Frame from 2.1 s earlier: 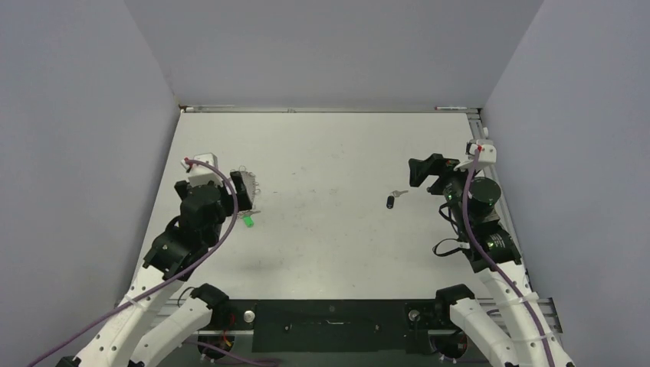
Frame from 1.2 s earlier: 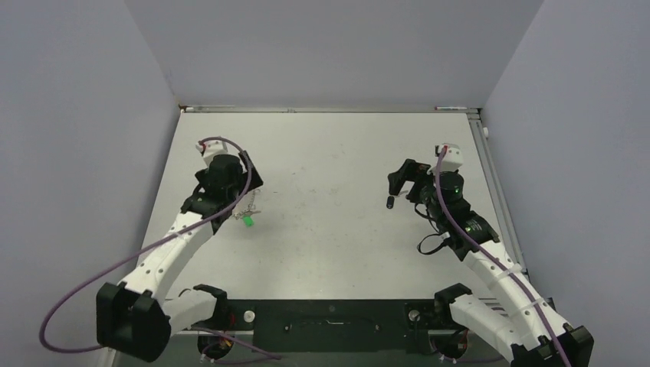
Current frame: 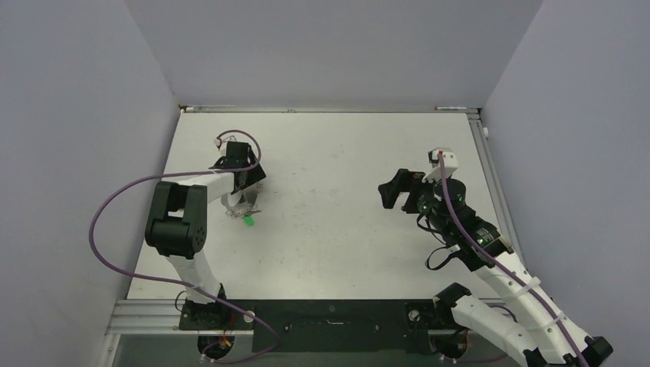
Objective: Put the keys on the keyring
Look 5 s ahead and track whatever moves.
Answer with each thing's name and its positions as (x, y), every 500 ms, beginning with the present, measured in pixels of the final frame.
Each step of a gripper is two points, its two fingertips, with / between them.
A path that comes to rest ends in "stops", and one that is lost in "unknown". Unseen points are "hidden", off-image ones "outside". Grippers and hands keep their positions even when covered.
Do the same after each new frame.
flat metal keyring plate with small rings: (242, 196) (275, 201) (301, 211) (306, 215) stops
key with green tag: (249, 218) (256, 221) hidden hidden hidden hidden (271, 217) stops
robot's left gripper: (240, 186)/(259, 177) (274, 192)/(294, 184) (304, 211)/(327, 208) (296, 189)/(327, 196) (283, 192)/(315, 198) (313, 203)/(326, 207) (316, 207)/(324, 209) (318, 209)/(325, 210) stops
robot's right gripper: (380, 187)/(410, 187) (382, 188)/(413, 189) (384, 188)/(416, 189) (389, 186)/(420, 188) (397, 190)/(427, 190) (390, 196)/(421, 196) (388, 197)/(419, 197) (386, 198)/(417, 197) (384, 199)/(414, 197) stops

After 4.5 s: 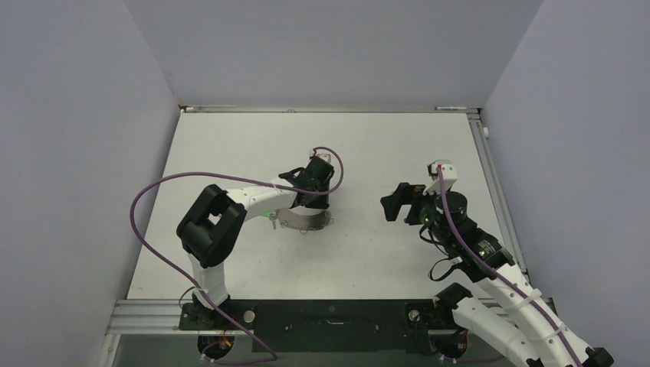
flat metal keyring plate with small rings: (306, 215) (306, 215) (306, 215) (313, 213) (329, 214) (323, 226) (325, 223) (325, 225) (322, 230) (320, 232) (327, 231)
key with green tag: (271, 217) (271, 218) (271, 219) hidden (323, 220) (317, 237) (325, 234) (325, 243) (316, 253) (315, 247) (331, 253)
robot's right gripper: (382, 200)/(412, 197) (380, 200)/(409, 197) (379, 200)/(408, 197) (375, 203)/(402, 197) (365, 208)/(381, 194) (351, 215)/(360, 201) (325, 242)/(331, 227) (335, 226)/(344, 211) (327, 220)/(333, 210) (324, 222)/(330, 212) (325, 217)/(328, 212)

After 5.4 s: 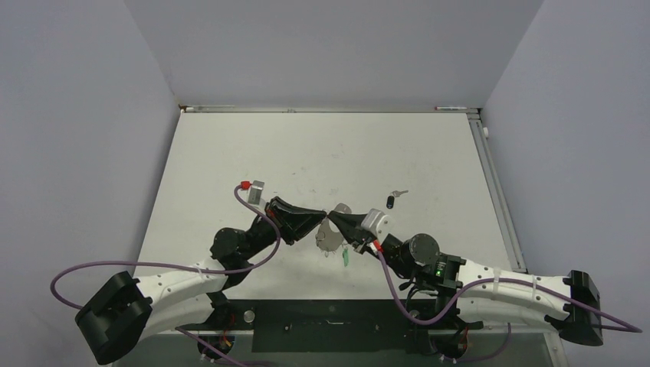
key with green tag: (345, 256) (333, 249) (325, 246) (336, 253) hidden (330, 252) (336, 254) (331, 254) (329, 255) (332, 253) (336, 250)
robot's left gripper: (326, 212)/(326, 213) (326, 212)/(326, 213) (323, 215)/(325, 222) (311, 213)/(317, 226) (307, 208)/(318, 226) (308, 203)/(318, 221) (324, 215)/(329, 228) (327, 215)/(330, 224) (330, 214)/(333, 222) (333, 217)/(334, 219) (328, 215)/(329, 218)
robot's right gripper: (328, 214)/(330, 210) (328, 211)/(330, 208) (326, 216)/(328, 213) (327, 221)/(329, 218) (329, 223)/(330, 220) (335, 226)/(336, 223) (339, 226)/(340, 222) (338, 226)/(339, 223) (337, 226)/(338, 222) (336, 226)/(338, 223) (337, 230)/(344, 215)

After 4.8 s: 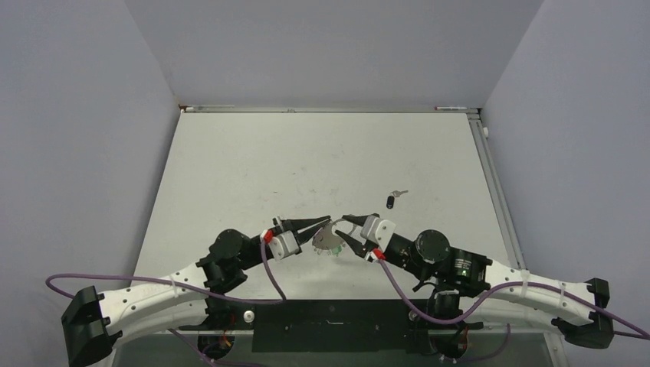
flat metal keyring plate with small rings: (329, 236) (327, 235) (323, 231) (322, 228) (323, 227) (324, 228) (323, 227) (324, 226) (324, 226) (325, 223) (327, 221)
robot's left gripper: (330, 216)/(331, 218) (325, 214)/(326, 217) (319, 208)/(321, 211) (317, 204)/(318, 206) stops
robot's right gripper: (335, 230)/(341, 217) (337, 226)/(344, 214) (328, 226)/(334, 215) (324, 224)/(329, 215) (325, 218)/(330, 210) (323, 217)/(328, 208) (325, 216)/(331, 208) (322, 218)/(328, 209) (323, 215)/(328, 208) (322, 212)/(326, 207) (322, 210)/(324, 206)

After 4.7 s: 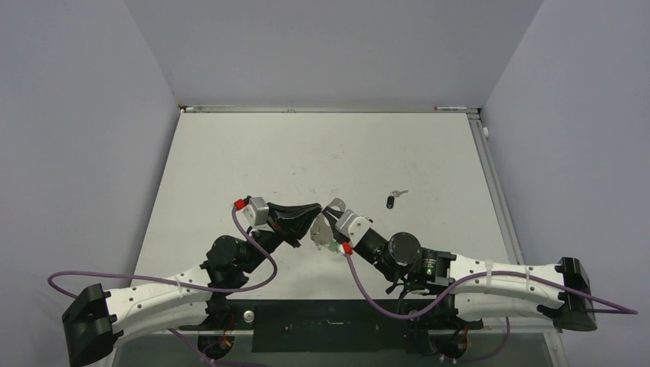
flat metal keyring plate with small rings: (327, 223) (328, 220) (328, 216) (327, 219) (326, 225) (327, 228) (327, 227) (328, 228) (335, 221) (353, 189) hidden
key with green tag: (334, 246) hidden hidden hidden hidden hidden hidden (323, 261) (334, 250) (356, 228) hidden
robot's left gripper: (319, 204)/(321, 205) (319, 203)/(321, 204) (319, 203)/(320, 204) (320, 205)/(321, 206) (321, 211)/(322, 212) (320, 213)/(321, 214) (320, 213)/(321, 214) (317, 221)/(321, 227) (302, 219)/(312, 235) (301, 214)/(316, 228) (331, 203)/(347, 216)
robot's right gripper: (323, 209)/(326, 206) (321, 210)/(325, 206) (321, 210)/(324, 206) (322, 210)/(324, 208) (324, 217)/(326, 213) (322, 219)/(325, 213) (322, 218)/(324, 215) (325, 222)/(327, 219) (335, 213)/(337, 210) (354, 184)/(357, 182) (403, 138)/(407, 137)

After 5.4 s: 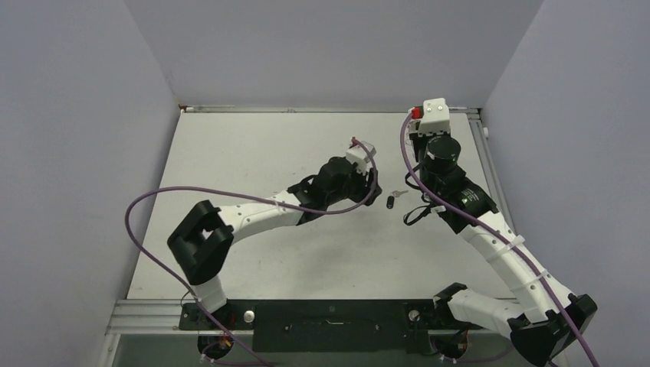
flat metal keyring plate with small rings: hidden (428, 155) (437, 149) (435, 157) (434, 155) (430, 156) (423, 160) (416, 163) (411, 164) (407, 165) (407, 167)
key with green tag: hidden (417, 190) hidden hidden (439, 182) (435, 185) (429, 190) (424, 190) (416, 187) (403, 187) (403, 195)
key with black tag: (394, 199) (394, 199) (392, 199) (392, 199) (392, 198) (375, 207) (345, 223) hidden hidden (322, 236) (326, 231)
robot's left gripper: (366, 182)/(380, 190) (383, 185)/(395, 191) (385, 189)/(394, 194) (388, 191)/(394, 194) (389, 191)/(391, 193) (377, 197)/(379, 198) (343, 213)/(344, 214) (316, 222)/(319, 223) (312, 222)/(315, 224) (301, 223)/(319, 228) (308, 226)/(326, 227)
robot's right gripper: (429, 130)/(432, 130) (449, 133)/(453, 133) (454, 137)/(458, 137) (452, 137)/(456, 137) (450, 137)/(453, 137) (446, 137)/(450, 137) (437, 141)/(440, 140) (426, 148)/(429, 147) (422, 148)/(426, 147) stops

